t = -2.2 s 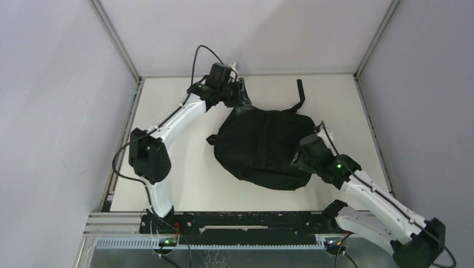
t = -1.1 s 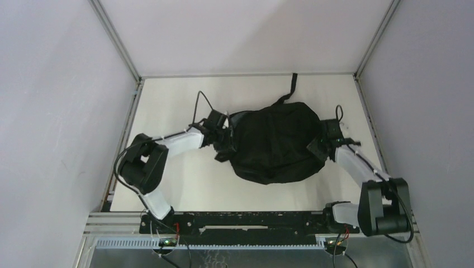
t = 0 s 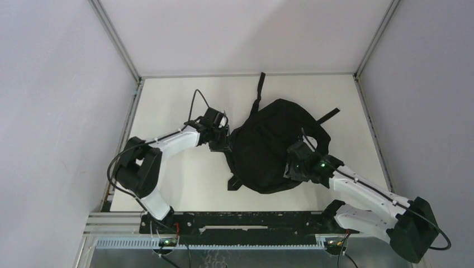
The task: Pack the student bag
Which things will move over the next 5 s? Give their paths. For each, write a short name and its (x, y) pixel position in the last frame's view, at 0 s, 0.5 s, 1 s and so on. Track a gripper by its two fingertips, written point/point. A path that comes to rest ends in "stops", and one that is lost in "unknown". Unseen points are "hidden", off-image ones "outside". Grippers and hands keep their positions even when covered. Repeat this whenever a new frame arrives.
robot's left gripper: (225, 151)/(232, 150) (231, 150)/(231, 150) (232, 151)/(232, 151) (232, 150)/(232, 150) (232, 147)/(232, 147) (229, 144)/(230, 143) (249, 155)/(251, 155) (267, 179)/(270, 179) (272, 176)/(278, 177) (280, 177)/(282, 177) (283, 170)/(283, 170)
robot's right gripper: (285, 173)/(295, 175) (297, 171)/(305, 174) (288, 181)/(294, 184) (286, 171)/(286, 171) (278, 161)/(278, 161) (272, 159)/(272, 159) (272, 163)/(272, 163) (286, 151)/(293, 155) (303, 160)/(312, 167) (294, 169)/(301, 176) (295, 168)/(300, 174)

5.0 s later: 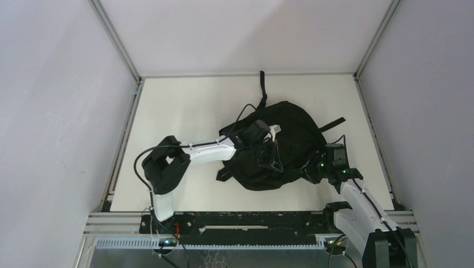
robot's left gripper: (283, 170)/(283, 170) (276, 172)/(277, 172) (265, 185)/(268, 185) (265, 185)/(268, 186) (267, 185)/(271, 186) (264, 170)/(267, 171) (223, 172)/(226, 171) (219, 171)/(223, 169) (222, 173)/(225, 172) (234, 171)/(237, 171) (246, 167)/(250, 168)
robot's right gripper: (295, 168)/(300, 174) (293, 167)/(301, 174) (282, 174)/(289, 178) (282, 181)/(284, 182) (286, 187)/(286, 188) (281, 175)/(288, 175) (253, 191)/(271, 179) (258, 190)/(264, 183) (260, 170)/(260, 170) (246, 148)/(246, 148) (239, 149)/(245, 149)

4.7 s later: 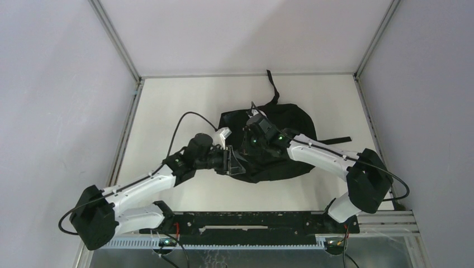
robot's left gripper: (241, 169)/(245, 170) (249, 168)/(253, 169) (239, 154)/(243, 154) (220, 153)/(226, 152) (232, 163)/(237, 163) (252, 164)/(256, 165) (259, 165)/(263, 165) (260, 165)/(264, 165) (264, 162)/(264, 162) (258, 164)/(258, 164) (257, 162)/(257, 162)
robot's right gripper: (241, 150)/(241, 150) (250, 142)/(260, 142) (253, 177)/(263, 169) (244, 170)/(249, 165) (251, 153)/(251, 153) (252, 154)/(252, 154) (255, 151)/(255, 151) (255, 151)/(255, 151) (254, 151)/(254, 151) (254, 153)/(254, 153) (250, 156)/(261, 153)

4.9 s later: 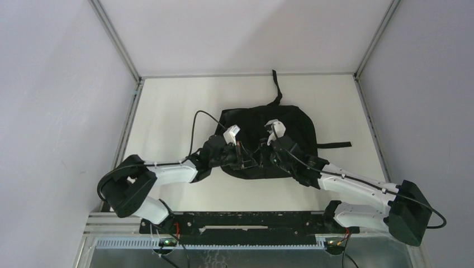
black backpack: (267, 142) (266, 142) (265, 142) (265, 143) (267, 142) (277, 141) (280, 141) stops
robot's left gripper: (257, 162)/(257, 162) (255, 163)/(255, 163) (256, 166)/(256, 166) (257, 171)/(257, 171) (252, 170)/(252, 170) (236, 167)/(236, 167) (241, 175)/(241, 175) (249, 174)/(252, 175) (251, 153)/(254, 153) (251, 151)/(255, 152) (246, 159)/(251, 161)
robot's right gripper: (253, 155)/(256, 154) (274, 153)/(285, 158) (263, 158)/(273, 171) (269, 164)/(272, 170) (277, 165)/(277, 165) (299, 162)/(299, 162) (298, 156)/(305, 162) (272, 166)/(285, 163) (262, 165)/(275, 156) (271, 149)/(271, 149) (276, 143)/(276, 143)

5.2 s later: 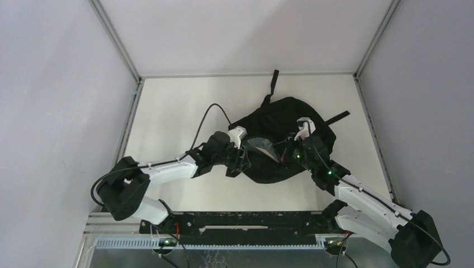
robot's left gripper: (243, 160)/(251, 164) (246, 150)/(257, 157) (253, 159)/(253, 159) (246, 160)/(246, 160) (236, 171)/(241, 174) (242, 157)/(254, 165) (264, 179)/(274, 189) (263, 177)/(275, 185) (268, 169)/(280, 176) (271, 177)/(284, 183) (279, 177)/(290, 179)
robot's right gripper: (275, 145)/(275, 145) (274, 145)/(274, 145) (273, 145)/(273, 145) (274, 145)/(274, 145) (263, 152)/(264, 151) (273, 150)/(282, 149) (286, 152)/(296, 153) stops

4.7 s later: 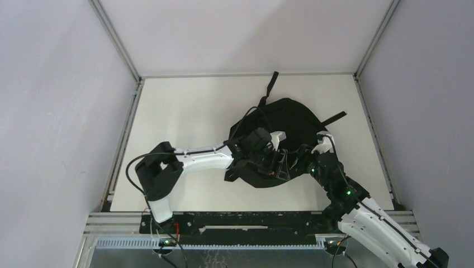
robot's left gripper: (277, 175)/(289, 178) (281, 175)/(291, 177) (283, 166)/(289, 166) (275, 171)/(282, 173) (272, 181)/(280, 186) (269, 177)/(278, 180) (276, 178)/(287, 180) (287, 175)/(294, 175) (288, 170)/(292, 169) (290, 169)/(292, 169) (282, 170)/(285, 170)
robot's right gripper: (285, 154)/(295, 155) (286, 154)/(296, 155) (286, 154)/(296, 155) (286, 154)/(296, 155) (286, 155)/(295, 156) (286, 155)/(295, 156) (286, 155)/(295, 156) (287, 154)/(297, 155) (287, 155)/(296, 156) (295, 155)/(304, 158) (297, 162)/(303, 164)

